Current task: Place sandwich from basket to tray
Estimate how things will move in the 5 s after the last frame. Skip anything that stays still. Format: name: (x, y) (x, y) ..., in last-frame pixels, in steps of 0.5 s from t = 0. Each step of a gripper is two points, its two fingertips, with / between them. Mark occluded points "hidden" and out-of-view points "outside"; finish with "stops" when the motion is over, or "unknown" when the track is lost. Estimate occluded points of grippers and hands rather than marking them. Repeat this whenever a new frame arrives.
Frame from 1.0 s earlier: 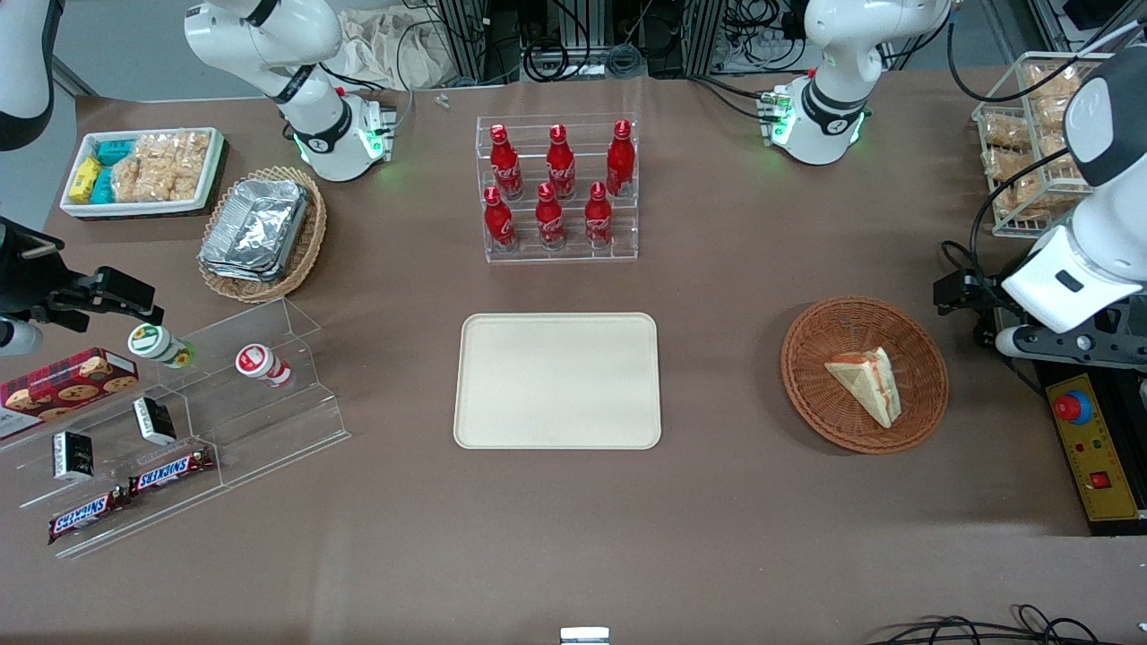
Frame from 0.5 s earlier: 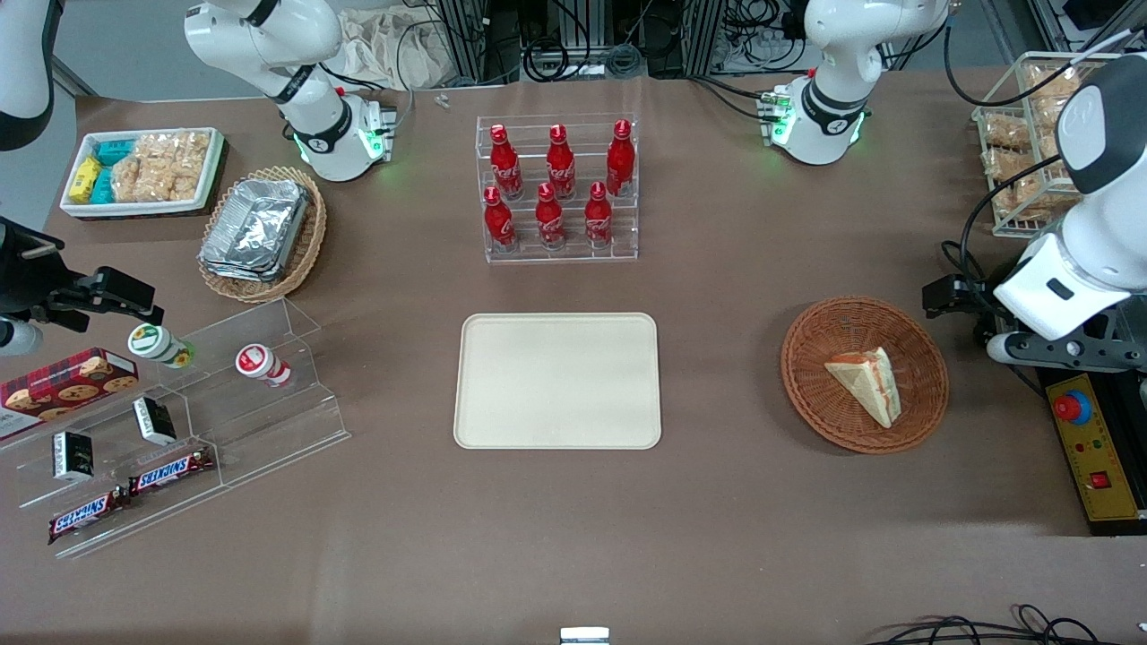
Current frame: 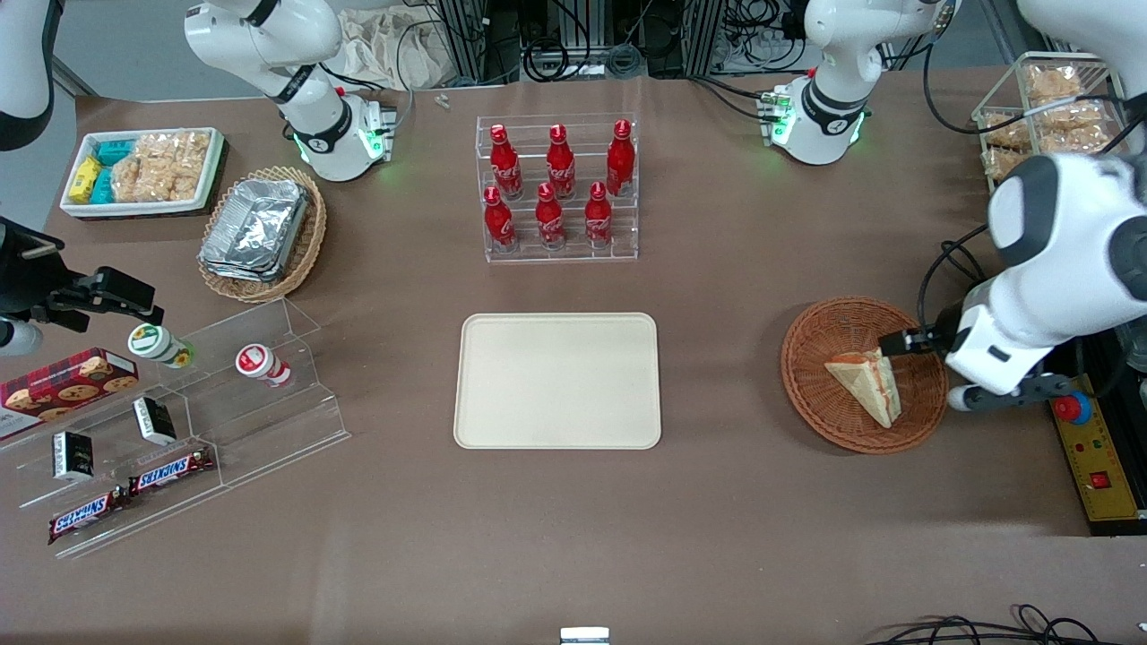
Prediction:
triangular sandwich: (867, 383) (867, 383) (867, 383) (867, 383) (873, 384) (926, 350) (920, 324) (846, 336) (762, 355) (682, 371) (643, 376)
gripper: (887, 361)/(945, 351) (873, 381)/(921, 366) (861, 384)/(904, 362) (852, 382)/(891, 362) (863, 383)/(878, 376) (915, 337)/(926, 332) (937, 307)/(950, 302) (839, 318)/(851, 315) (755, 341)/(766, 340) (671, 356)/(681, 354) (632, 364)/(641, 363)

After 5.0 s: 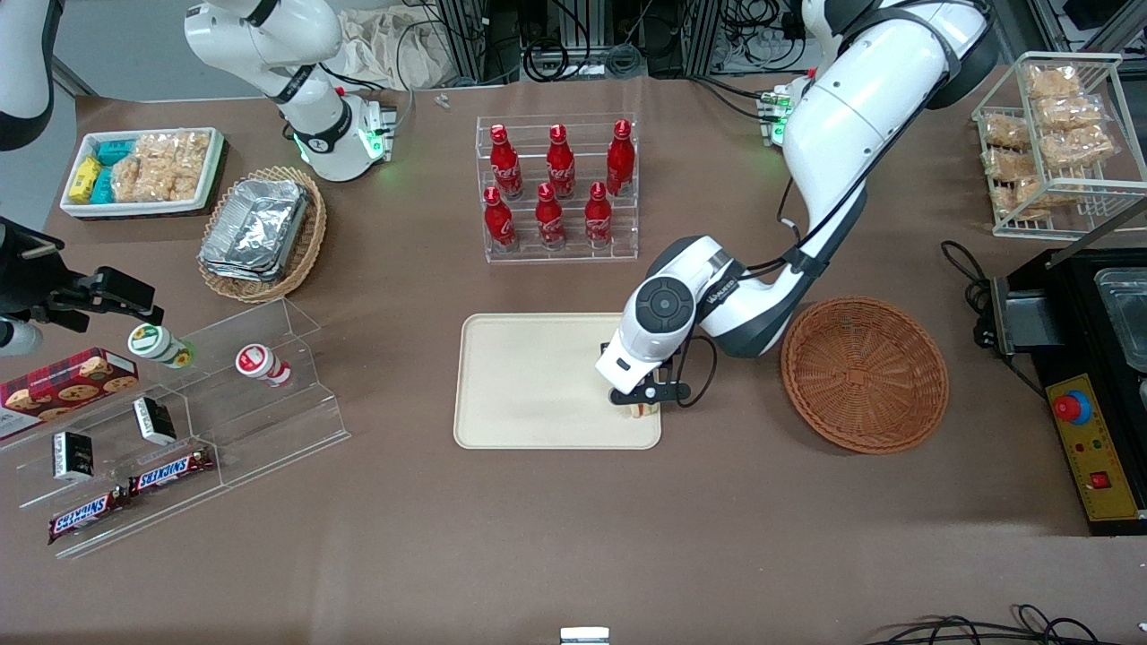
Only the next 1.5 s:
gripper: (631, 364)/(640, 364) (622, 368)/(646, 367) (638, 389)/(691, 382) (749, 366)/(811, 361)

